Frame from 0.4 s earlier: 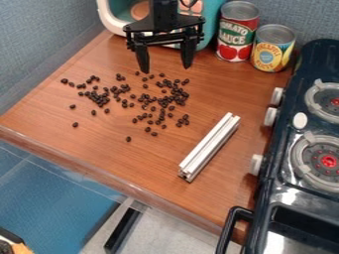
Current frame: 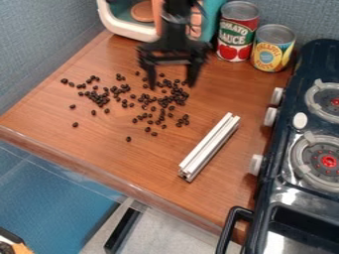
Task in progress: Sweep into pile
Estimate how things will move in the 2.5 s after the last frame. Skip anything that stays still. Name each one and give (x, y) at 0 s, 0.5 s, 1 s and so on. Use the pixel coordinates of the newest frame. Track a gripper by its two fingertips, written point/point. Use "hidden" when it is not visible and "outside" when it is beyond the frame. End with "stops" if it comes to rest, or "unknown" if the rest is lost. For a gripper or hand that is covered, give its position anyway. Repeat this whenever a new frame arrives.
black robot gripper: (153, 90)/(191, 87) (189, 100)/(225, 101) (204, 103)/(238, 103) (186, 100)/(221, 96) (168, 101)/(205, 95) (154, 101)/(192, 93)

